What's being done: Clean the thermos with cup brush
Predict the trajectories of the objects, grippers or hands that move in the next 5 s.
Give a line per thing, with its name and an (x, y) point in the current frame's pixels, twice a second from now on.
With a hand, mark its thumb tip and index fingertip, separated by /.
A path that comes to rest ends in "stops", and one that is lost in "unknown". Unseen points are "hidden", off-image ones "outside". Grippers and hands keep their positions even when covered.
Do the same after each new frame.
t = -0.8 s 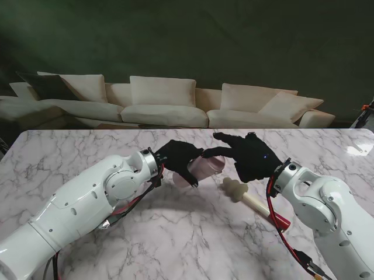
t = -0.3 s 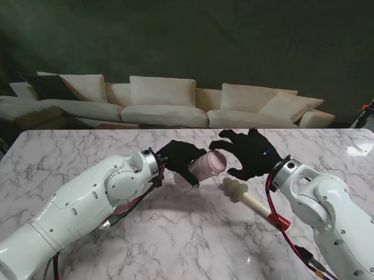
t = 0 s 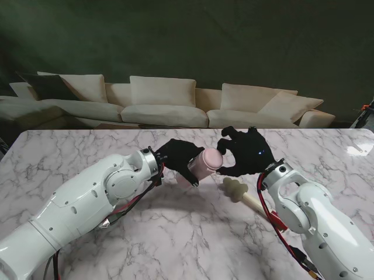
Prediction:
right robot hand: (217, 171)/(220, 152) (220, 177)/(215, 142) (224, 169)/(202, 148) (206, 175)/(218, 152) (204, 175)/(203, 133) (201, 173)/(205, 140) (203, 164)/(204, 136) (230, 166)/(199, 150) (223, 171)/(202, 152) (209, 178)/(207, 152) (200, 176)/(195, 141)

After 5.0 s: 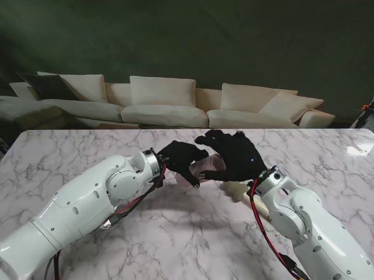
pink thermos: (201, 170) (203, 159) (198, 152) (196, 160) (196, 162) (197, 161) (196, 161) stops
left robot hand: (197, 187)/(207, 153) (201, 174)/(203, 141) (200, 166)/(195, 135) (199, 172)/(194, 143) (198, 176)/(192, 148) (198, 174)/(193, 148) (195, 172)/(190, 149) (192, 175)/(188, 149) (187, 176)/(185, 148) (166, 160)/(167, 138) (149, 142)/(148, 130)
right robot hand: (200, 176)/(195, 141) (222, 164)/(223, 125) (233, 171)/(237, 137) (234, 172)/(239, 141) (234, 172)/(240, 141) (234, 171)/(240, 141) (234, 171)/(241, 140) (235, 170)/(241, 140) (235, 169)/(242, 139) (239, 161)/(246, 134) (235, 149)/(241, 129)

